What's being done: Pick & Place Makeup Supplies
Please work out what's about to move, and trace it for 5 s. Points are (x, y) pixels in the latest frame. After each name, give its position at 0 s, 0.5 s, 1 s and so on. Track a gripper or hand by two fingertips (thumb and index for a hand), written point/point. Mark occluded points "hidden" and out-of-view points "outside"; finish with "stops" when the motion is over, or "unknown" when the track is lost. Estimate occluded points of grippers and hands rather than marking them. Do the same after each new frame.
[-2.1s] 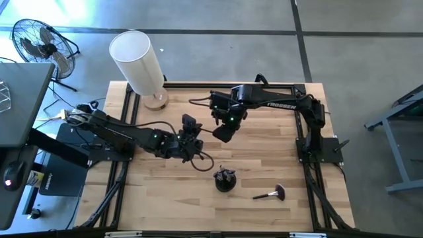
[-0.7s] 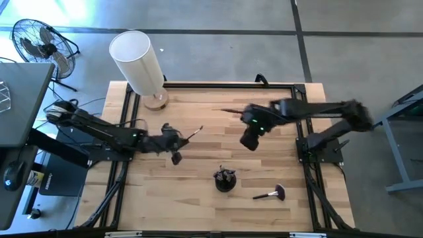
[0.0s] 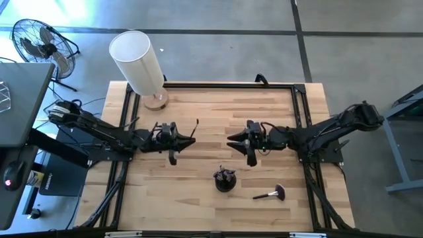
thin makeup brush: (194, 130) (206, 132) (208, 134) (208, 137) (209, 143) (208, 146) (208, 148) (211, 161) (220, 173) (228, 175) (230, 176)
robot's left gripper: (196, 140)/(196, 140) (210, 142)/(210, 142) (210, 143)/(210, 144) (210, 146)/(210, 149) (210, 146)/(210, 152) (215, 142)/(215, 147) (216, 146)/(216, 146) (214, 159)/(214, 160) (232, 176)/(232, 176) (234, 174)/(235, 177) (227, 160)/(228, 162)
robot's right gripper: (227, 144)/(228, 139) (210, 137)/(212, 132) (207, 131)/(208, 127) (207, 135)/(207, 135) (207, 141)/(207, 141) (206, 142)/(206, 142) (207, 144)/(207, 142) (234, 165)/(232, 160) (259, 172)/(258, 169) (263, 178)/(263, 177) (261, 174)/(261, 173)

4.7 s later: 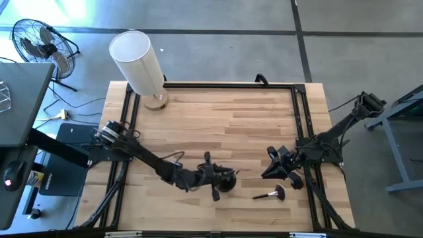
robot's left gripper: (234, 170)/(235, 173) (219, 164)/(219, 164) (198, 150)/(198, 150) (187, 144)/(187, 144) (187, 146)/(187, 146) (187, 146)/(187, 146) (187, 147)/(187, 147) (187, 146)/(187, 146) (188, 146)/(188, 146) (191, 141)/(191, 141) (192, 127)/(193, 131)
robot's right gripper: (263, 178)/(263, 177) (258, 167)/(258, 167) (251, 163)/(251, 163) (262, 188)/(262, 187) (274, 199)/(277, 198) (271, 195)/(271, 188) (273, 191)/(273, 185) (273, 199)/(273, 193) (277, 201)/(277, 196) (266, 163)/(266, 163) (253, 146)/(253, 146)

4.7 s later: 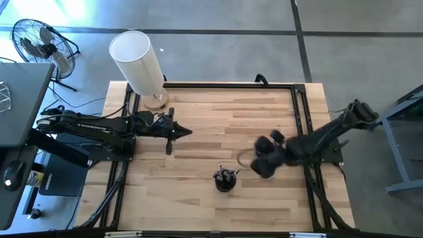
robot's left gripper: (193, 133)/(193, 133) (192, 128)/(192, 132) (190, 122)/(191, 126) (191, 122)/(191, 127) (191, 122)/(192, 126) (191, 119)/(192, 123) (197, 114)/(196, 117) (202, 113)/(201, 116) (206, 113)/(205, 115) (206, 113)/(206, 113) (201, 120)/(201, 122)
robot's right gripper: (256, 149)/(257, 149) (261, 151)/(261, 151) (271, 166)/(271, 166) (264, 169)/(268, 166) (270, 178)/(272, 176) (256, 154)/(257, 154) (223, 132)/(224, 132) (213, 132)/(214, 131) (208, 127)/(209, 127) (207, 124)/(208, 123) (223, 126)/(228, 121)

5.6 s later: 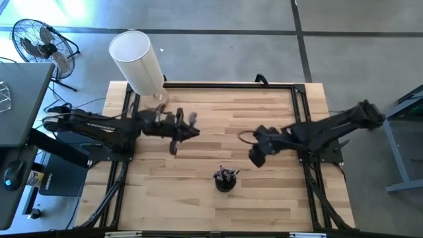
fan-shaped makeup brush: (192, 124) (206, 156) (228, 172) (232, 175) (232, 176) (233, 177) (233, 176) stops
robot's left gripper: (200, 132)/(200, 133) (215, 163)/(214, 165) (240, 184)/(239, 185) (241, 179)/(241, 182) (241, 178)/(240, 183) (241, 174)/(240, 187) (241, 174)/(239, 188) (231, 158)/(232, 172) (214, 141)/(218, 153) (202, 137)/(203, 143) (183, 137)/(183, 137)
robot's right gripper: (249, 150)/(253, 146) (245, 163)/(245, 161) (251, 174)/(251, 173) (257, 179)/(257, 179) (258, 178)/(257, 178) (258, 179)/(258, 179) (257, 178)/(257, 178) (255, 174)/(255, 174) (252, 163)/(252, 163) (251, 153)/(251, 153) (251, 142)/(251, 142)

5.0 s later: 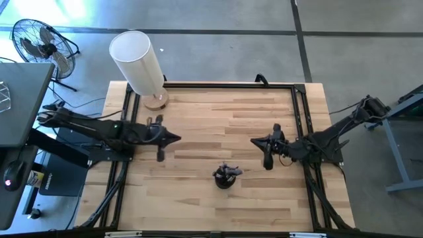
robot's left gripper: (182, 137)/(182, 138) (178, 140)/(178, 141) (168, 137)/(168, 138) (168, 133)/(168, 133) stops
robot's right gripper: (251, 141)/(251, 141) (250, 134)/(250, 134) (250, 134)/(250, 134) (250, 135)/(250, 135) (250, 146)/(250, 146) (249, 147)/(249, 147) (255, 142)/(255, 142) (263, 137)/(263, 137) stops

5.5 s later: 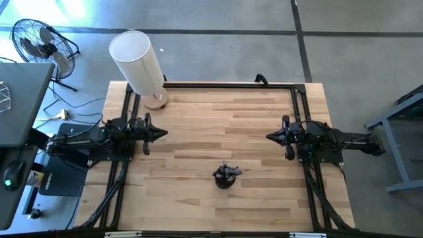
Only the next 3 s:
human hand: outside outside outside outside (0, 182)/(2, 173) (0, 171)/(7, 163) (1, 172)/(11, 164)

